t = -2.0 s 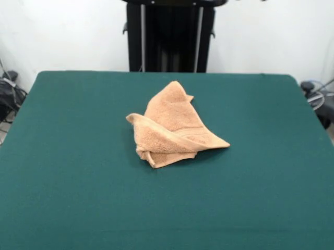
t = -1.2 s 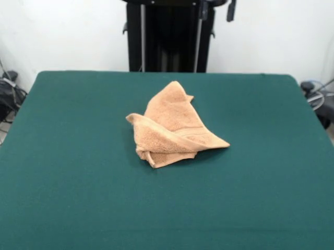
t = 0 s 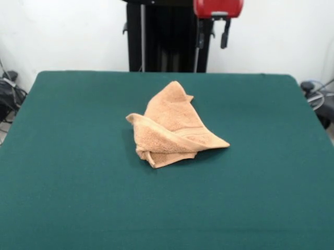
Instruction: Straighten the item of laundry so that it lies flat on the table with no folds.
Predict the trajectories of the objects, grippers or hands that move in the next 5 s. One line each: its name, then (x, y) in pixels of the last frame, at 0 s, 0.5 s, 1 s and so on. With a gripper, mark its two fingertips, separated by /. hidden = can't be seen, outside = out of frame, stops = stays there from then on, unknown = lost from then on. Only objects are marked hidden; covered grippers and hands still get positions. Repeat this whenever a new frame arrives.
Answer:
gripper: (223, 47)/(206, 48) (222, 54)/(206, 55) (222, 61)/(206, 62) (216, 77)/(200, 79) (211, 89)/(195, 90) (213, 94)/(197, 95) (212, 101)/(196, 103) (211, 105)/(195, 107) (209, 115)/(193, 117) (207, 120)/(191, 122) (209, 111)/(193, 113)

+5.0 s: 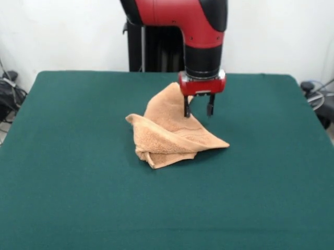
gripper: (209, 111)/(193, 113) (211, 111)/(194, 113) (212, 132)/(193, 134) (208, 142)/(188, 145) (207, 143)/(188, 146) (213, 141)/(194, 145) (241, 140)/(225, 145) (243, 139)/(227, 144) (212, 142)/(195, 145) (203, 138)/(185, 141) (216, 139)/(199, 143)

